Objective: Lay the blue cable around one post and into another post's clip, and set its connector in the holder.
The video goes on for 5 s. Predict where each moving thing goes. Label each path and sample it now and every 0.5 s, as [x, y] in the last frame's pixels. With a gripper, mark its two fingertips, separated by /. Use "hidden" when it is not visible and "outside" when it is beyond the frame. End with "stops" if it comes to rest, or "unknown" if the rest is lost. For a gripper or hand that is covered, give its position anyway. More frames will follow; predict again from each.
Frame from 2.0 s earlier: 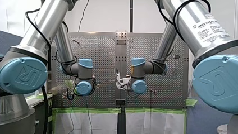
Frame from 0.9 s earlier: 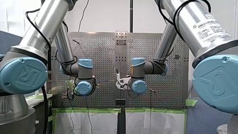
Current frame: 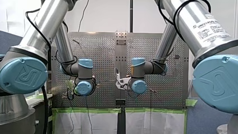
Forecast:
left gripper: [93, 80]/[93, 81] [93, 80]/[93, 81] [93, 80]/[93, 81] [93, 80]/[93, 81] [93, 80]/[93, 81] [93, 80]/[93, 81] [93, 80]/[93, 81] [93, 80]/[93, 81] [93, 80]/[93, 81] [93, 81]/[93, 83] [97, 84]/[97, 86]
right gripper: [134, 80]/[134, 82] [134, 80]/[134, 82] [134, 80]/[134, 82] [134, 80]/[134, 82] [134, 80]/[134, 82] [134, 80]/[134, 82] [134, 80]/[134, 82] [134, 80]/[134, 82] [134, 80]/[134, 82] [133, 84]/[133, 86] [133, 88]/[133, 90]

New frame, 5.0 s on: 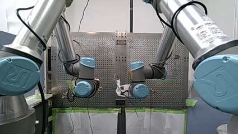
blue cable: [97, 93] [96, 90] [92, 85] [88, 80] [83, 77] [78, 74] [73, 72] [73, 71] [73, 72] [70, 72] [70, 74]
left gripper: [97, 84]/[97, 86] [97, 81]/[97, 83] [92, 70]/[92, 72] [89, 58]/[89, 60] [84, 50]/[84, 52] [79, 42]/[79, 44] [75, 35]/[75, 37] [74, 32]/[74, 34] [72, 32]/[72, 34] [67, 35]/[67, 37] [67, 37]/[67, 39]
right gripper: [133, 88]/[133, 90] [133, 82]/[133, 84] [131, 65]/[131, 67] [128, 53]/[128, 55] [123, 51]/[123, 52] [118, 48]/[118, 50] [114, 43]/[114, 45] [112, 38]/[112, 40] [110, 37]/[110, 39] [109, 36]/[109, 38] [109, 36]/[109, 37]

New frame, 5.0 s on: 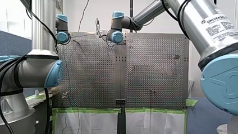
blue cable: [70, 74] [70, 75] [72, 76] [75, 73] [80, 73] [89, 70] [98, 67] [102, 73] [102, 76] [101, 79] [99, 83]
left gripper: [67, 37]/[67, 39] [67, 40]/[67, 42] [68, 43]/[68, 44] stops
right gripper: [109, 36]/[109, 37] [111, 40]/[111, 42] [113, 54]/[113, 56] [121, 61]/[121, 63] [133, 67]/[133, 69] [144, 77]/[144, 78] [149, 91]/[149, 93] [155, 96]/[155, 98] [163, 96]/[163, 97] [165, 94]/[165, 96] [162, 93]/[162, 95]

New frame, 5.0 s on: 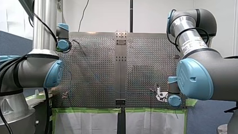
blue cable: [99, 83] [97, 85] [96, 88] stops
left gripper: [68, 44]/[68, 46] [71, 47]/[70, 49] [75, 48]/[74, 51] [71, 42]/[69, 47] [68, 30]/[65, 38] [69, 26]/[63, 36] [70, 37]/[68, 40] [70, 39]/[68, 41] stops
right gripper: [162, 93]/[162, 95] [158, 92]/[158, 94] [155, 91]/[155, 93] stops

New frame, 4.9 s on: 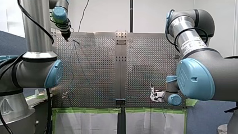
blue cable: [94, 88] [94, 88] [94, 88] [95, 88] [95, 88] [95, 88] [95, 88] [96, 88] [96, 87] [97, 86] [98, 85]
left gripper: [68, 40]/[67, 41] [68, 40]/[67, 41] [70, 40]/[68, 41] [76, 41]/[74, 42] [85, 45]/[83, 47] [94, 50]/[92, 52] [104, 55]/[102, 56] [115, 59]/[114, 62] [127, 64]/[126, 67] [136, 68]/[136, 71] [144, 70]/[146, 75]
right gripper: [154, 91]/[154, 93] [154, 91]/[154, 93] [154, 91]/[154, 93] [154, 91]/[154, 93] [154, 91]/[154, 93] [155, 92]/[155, 93] [155, 92]/[155, 94] [156, 92]/[156, 94] [157, 92]/[157, 94] [158, 93]/[158, 95] [160, 93]/[160, 95]

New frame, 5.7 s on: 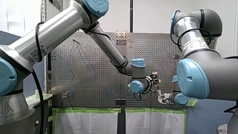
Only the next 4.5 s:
left gripper: [156, 73]/[160, 81] [149, 88]/[152, 96] [145, 102]/[147, 110] [145, 111]/[146, 120] [144, 108]/[146, 117] [143, 101]/[145, 110] [143, 97]/[145, 105] [142, 95]/[144, 103] [140, 94]/[142, 101] [139, 93]/[141, 100]

